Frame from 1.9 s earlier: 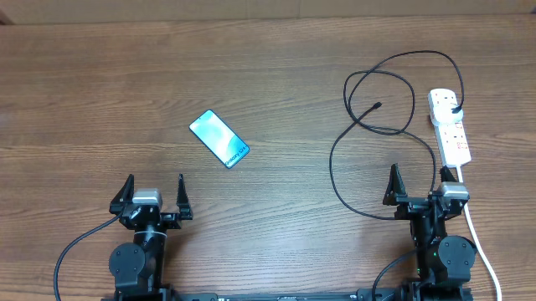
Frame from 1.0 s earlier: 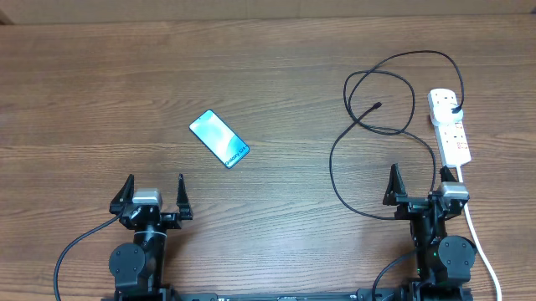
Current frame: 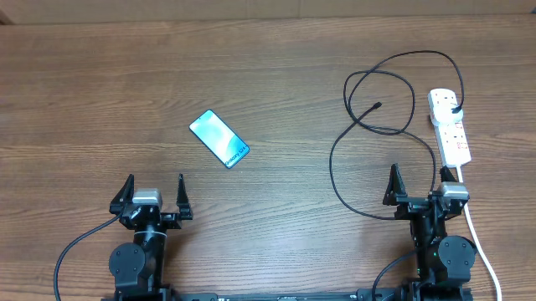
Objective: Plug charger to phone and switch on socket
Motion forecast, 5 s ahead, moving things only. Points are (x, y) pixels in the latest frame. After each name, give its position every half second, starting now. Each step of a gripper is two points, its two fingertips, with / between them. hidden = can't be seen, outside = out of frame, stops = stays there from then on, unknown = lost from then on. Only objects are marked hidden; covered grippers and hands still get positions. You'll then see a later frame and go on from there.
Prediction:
robot's left gripper: (134, 177)/(180, 177) (133, 177)/(180, 177) (112, 166)/(169, 166) (94, 158)/(159, 160) (117, 96)/(171, 101) (156, 120)/(195, 111) (174, 139)/(209, 113) (192, 141)/(221, 112) (200, 150)/(227, 125) (206, 148)/(234, 124) (205, 150)/(233, 128)

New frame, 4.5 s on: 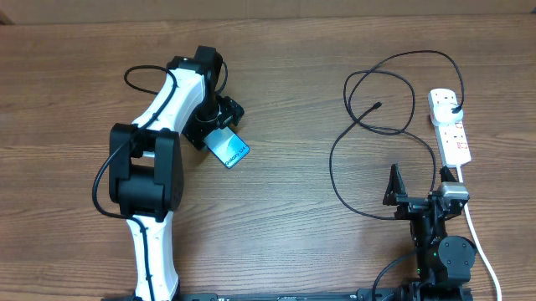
blue-screen smartphone: (219, 139) (219, 139) (219, 139) (220, 139) (221, 139) (223, 140) (243, 134) (260, 128) (266, 124) (274, 120) (276, 119)
robot's left gripper: (206, 148)/(234, 124) (205, 150)/(233, 128) (207, 149)/(235, 128) (209, 147)/(233, 129) (211, 147)/(232, 130) (213, 150)/(235, 132) (240, 144)/(259, 123) (257, 135)/(271, 111) (262, 132)/(274, 107) (271, 129)/(280, 102) (273, 128)/(282, 102)
robot's right gripper: (397, 166)/(443, 168) (397, 166)/(443, 168) (397, 166)/(443, 168) (397, 166)/(442, 168) (397, 166)/(442, 168) (397, 166)/(442, 168) (397, 166)/(443, 168) (387, 168)/(431, 165) (364, 180)/(379, 176) (366, 181)/(391, 180) (332, 147)/(364, 144)

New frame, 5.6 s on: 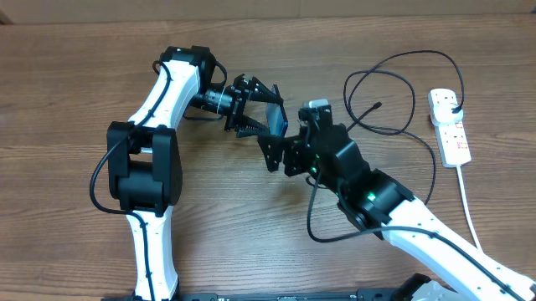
blue-screen smartphone: (276, 119) (276, 118) (276, 117) (276, 119) (277, 122) (369, 120) (353, 127) (302, 147) (277, 161) (274, 158) (265, 160)
robot's left gripper: (273, 128)/(282, 102) (273, 127)/(282, 102) (273, 127)/(282, 102) (272, 128)/(282, 102) (270, 130)/(282, 96) (228, 110)/(257, 87) (178, 142)/(220, 128) (222, 170)/(240, 140) (256, 162)/(266, 134) (261, 159)/(268, 140) (262, 157)/(266, 147)
robot's right gripper: (262, 137)/(300, 128) (260, 121)/(289, 117) (269, 116)/(283, 115) (277, 118)/(280, 118) (283, 121)/(283, 121) (378, 123)/(378, 123) (358, 127)/(358, 127) (309, 145)/(309, 145) (284, 159)/(284, 159) (282, 158)/(282, 158) (269, 160)/(269, 160)

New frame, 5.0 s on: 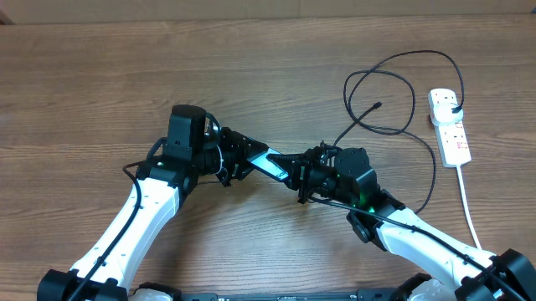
blue-screen smartphone: (265, 160) (262, 158) (260, 154) (262, 136) (269, 142) (273, 152) (273, 152) (273, 152) (273, 152) (272, 147) (269, 133)
black charger cable: (392, 130) (392, 130) (392, 130) (392, 130) (392, 130) (392, 130) (392, 130) (392, 130) (392, 130) (394, 134) (394, 141)
robot's left gripper: (262, 157)/(266, 147) (263, 152)/(264, 151) (254, 149)/(254, 148) (256, 118)/(256, 118) (277, 140)/(277, 140) (278, 145)/(278, 145) (278, 146)/(278, 145) (278, 145)/(278, 145) (278, 145)/(278, 145) (278, 145)/(278, 145) (276, 124)/(276, 124)
robot's right gripper: (269, 160)/(269, 160) (267, 158)/(267, 165) (290, 155)/(299, 178) (310, 145)/(331, 169) (314, 149)/(342, 169) (358, 100)/(388, 119) (360, 104)/(377, 114) (361, 106)/(371, 113) (368, 110)/(368, 110) (369, 97)/(369, 97) (355, 153)/(356, 153)

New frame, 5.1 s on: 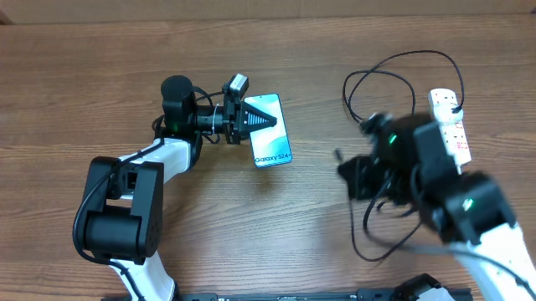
black charger cable: (394, 142) (386, 146) (381, 146) stops
robot's right gripper: (342, 170)/(342, 170) (303, 204)/(303, 204) (293, 191)/(293, 191) (286, 184)/(286, 184) (287, 179)/(287, 179) (287, 179)/(287, 179) (287, 179)/(287, 179) (289, 182)/(289, 182) (287, 178)/(287, 178) stops

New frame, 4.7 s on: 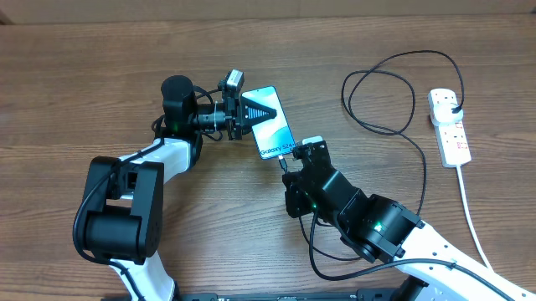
blue-screen smartphone: (269, 123) (268, 123) (268, 123) (267, 123) (268, 123) (271, 125) (276, 128) (274, 128) (273, 129) (282, 133) (295, 122)
robot's left gripper: (276, 114)/(276, 114) (276, 115)/(276, 114) (276, 115)/(276, 115) (275, 115)/(275, 115) (276, 116)/(276, 115) (286, 124)/(286, 123) (285, 121)/(285, 121) (285, 121)/(285, 121) (283, 122)/(283, 122) (290, 123)/(290, 123) (317, 88)/(318, 88)
robot's right gripper: (288, 178)/(288, 177) (286, 176)/(286, 176) (285, 175)/(285, 175) (282, 175)/(282, 175) (281, 175)/(281, 175) (287, 182)/(304, 176) (277, 191)/(300, 183) (282, 186)/(282, 186) (279, 184)/(279, 184) (273, 180)/(302, 171) (355, 188)/(401, 176)

